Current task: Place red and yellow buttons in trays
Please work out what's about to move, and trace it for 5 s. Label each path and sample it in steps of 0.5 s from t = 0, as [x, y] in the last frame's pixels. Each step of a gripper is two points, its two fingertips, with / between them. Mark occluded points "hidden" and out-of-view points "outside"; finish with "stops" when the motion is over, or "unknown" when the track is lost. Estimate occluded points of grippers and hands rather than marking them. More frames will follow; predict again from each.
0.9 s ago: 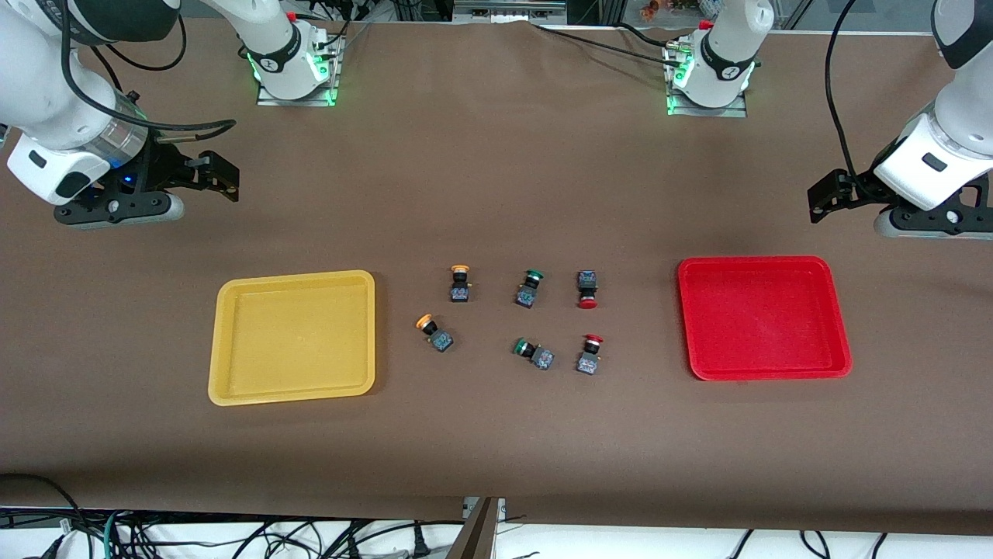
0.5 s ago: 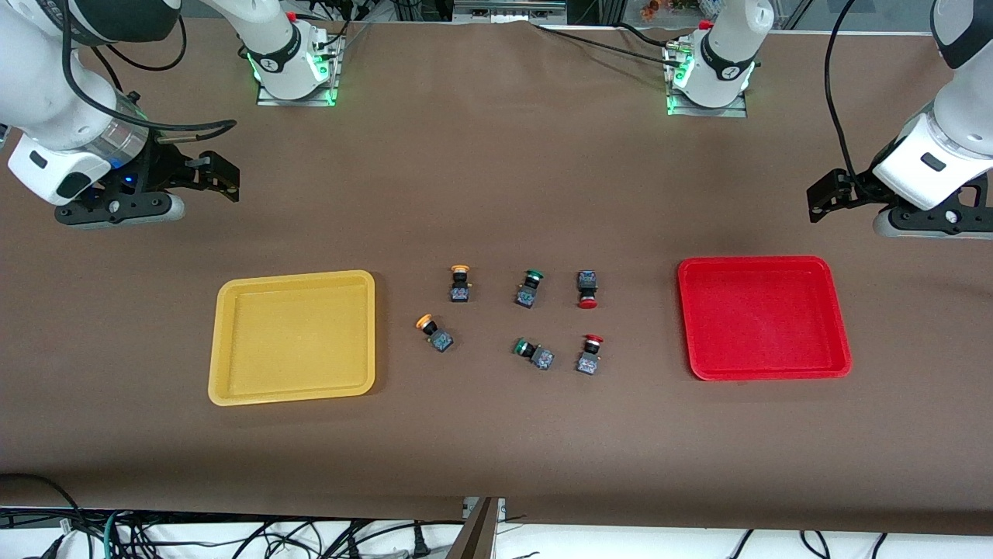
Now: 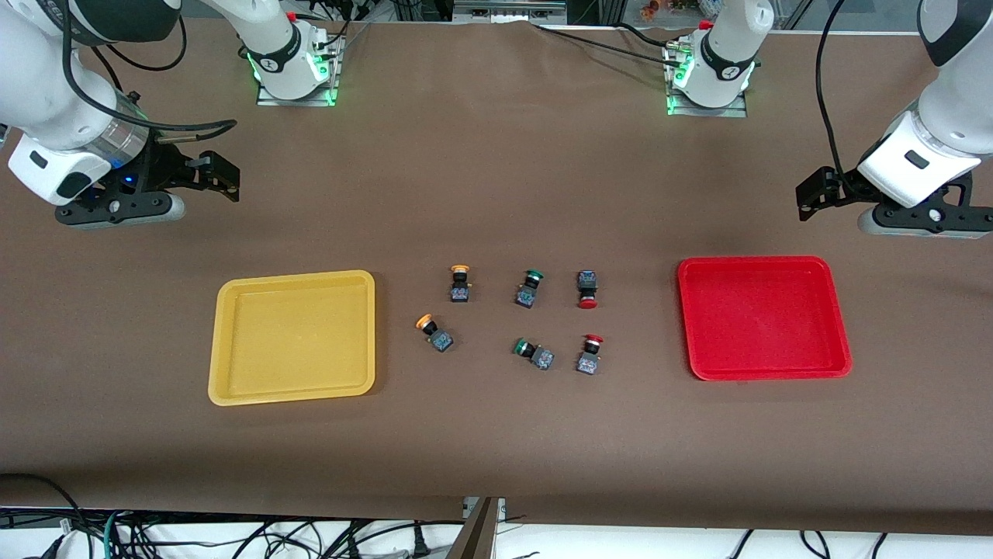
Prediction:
yellow push button: [434, 332] [434, 332] [434, 332] [434, 332] [434, 332] hidden hidden [313, 353] stops
robot's left gripper: [803, 215]/[866, 218] [801, 215]/[865, 218] [801, 215]/[865, 218] [802, 213]/[865, 217] [801, 213]/[864, 216] [721, 229]/[775, 238] [625, 307]/[670, 321] [575, 342]/[615, 358] [571, 354]/[597, 366] [585, 352]/[602, 360] [660, 314]/[679, 324]
robot's right gripper: [175, 204]/[234, 197] [176, 204]/[235, 198] [252, 232]/[305, 224] [384, 301]/[426, 287] [414, 334]/[452, 318] [421, 342]/[445, 331] [378, 334]/[397, 326] [301, 354]/[321, 345] [306, 342]/[348, 330] [430, 281]/[471, 286] [445, 274]/[483, 279]

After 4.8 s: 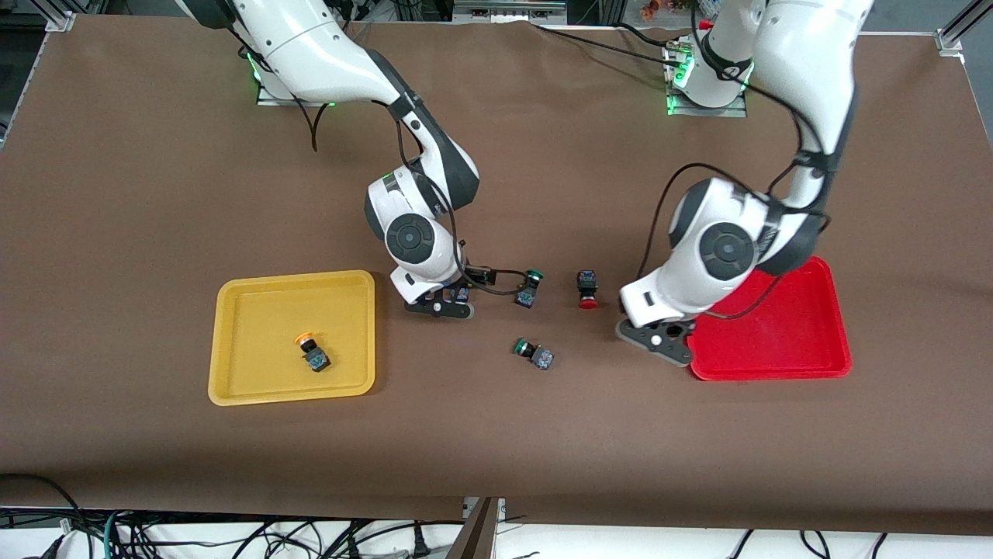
yellow push button: [459, 283] hidden hidden [334, 329] stops
robot's left gripper: [627, 322]/[646, 331] [693, 312]/[710, 323] [706, 311]/[724, 323] [710, 316]/[725, 328] [700, 308]/[734, 333] [595, 280]/[636, 294] [577, 286]/[615, 298] [584, 290]/[598, 295] [662, 289]/[677, 295] [758, 307]/[770, 318] [763, 302]/[792, 332]
robot's right gripper: [444, 275]/[483, 280] [447, 273]/[480, 277] [428, 285]/[442, 286] [336, 314]/[352, 311] [320, 322]/[354, 316] [267, 300]/[317, 291] [212, 248]/[267, 238] [198, 238]/[254, 228] [196, 230]/[252, 218] [178, 217]/[235, 204] [167, 218]/[226, 207]

